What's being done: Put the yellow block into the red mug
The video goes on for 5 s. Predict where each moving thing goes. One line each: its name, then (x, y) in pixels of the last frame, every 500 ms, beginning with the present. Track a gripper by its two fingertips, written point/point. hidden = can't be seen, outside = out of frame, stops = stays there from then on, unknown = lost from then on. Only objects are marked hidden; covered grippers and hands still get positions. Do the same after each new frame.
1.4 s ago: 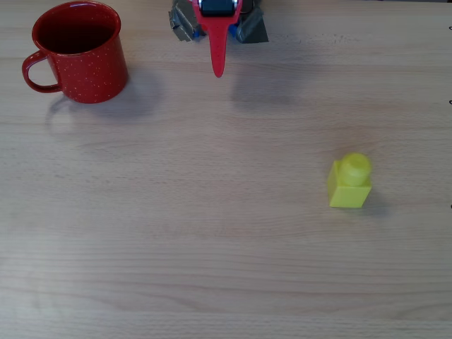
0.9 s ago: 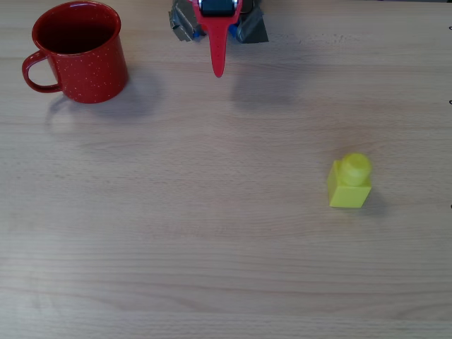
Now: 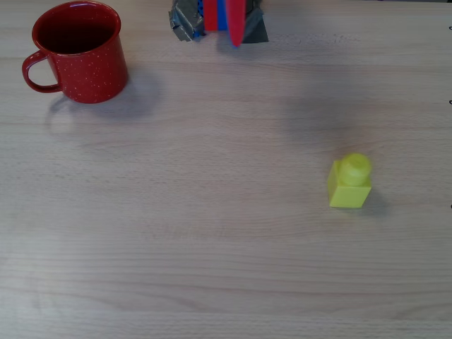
red and blue gripper: (237, 45)/(236, 47) (270, 65)/(269, 65) (303, 85)/(302, 83) (325, 89)/(323, 86) (340, 84)/(336, 79) (350, 113)/(345, 107) (359, 155)/(349, 132) (362, 184)/(346, 142) (367, 193)/(347, 145) (368, 194)/(347, 145) (369, 200)/(348, 153)

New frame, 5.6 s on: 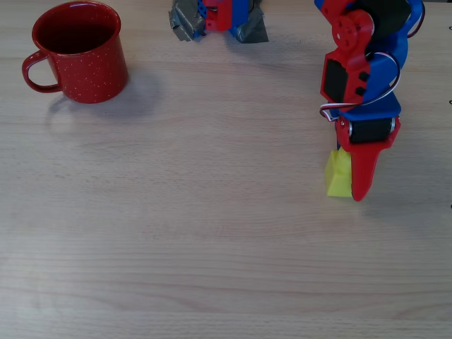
yellow block: (345, 171) (336, 169) (322, 160) (294, 124) (187, 62) (85, 19) (55, 4) (54, 1) (65, 2) (74, 5) (80, 34)
red and blue gripper: (357, 200)/(342, 157) (346, 194)/(335, 157) (331, 184)/(324, 152) (305, 152)/(297, 128) (189, 88)/(196, 70) (77, 36)/(103, 21) (43, 13)/(77, 1) (42, 0)/(78, 0) (54, 6)/(84, 2) (64, 16)/(91, 9) (60, 30)/(91, 14)

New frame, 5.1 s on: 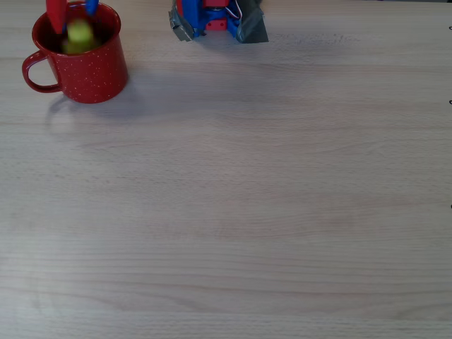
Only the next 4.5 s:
yellow block: (81, 41) (95, 48) stops
red and blue gripper: (59, 32)/(91, 14) (65, 27)/(91, 14) (79, 20)/(85, 19) (91, 35)/(97, 36) (154, 50)/(159, 53) (199, 43)/(200, 46) (209, 60)/(209, 61) (217, 76)/(217, 76) (215, 77)/(216, 76) (213, 77)/(215, 76)

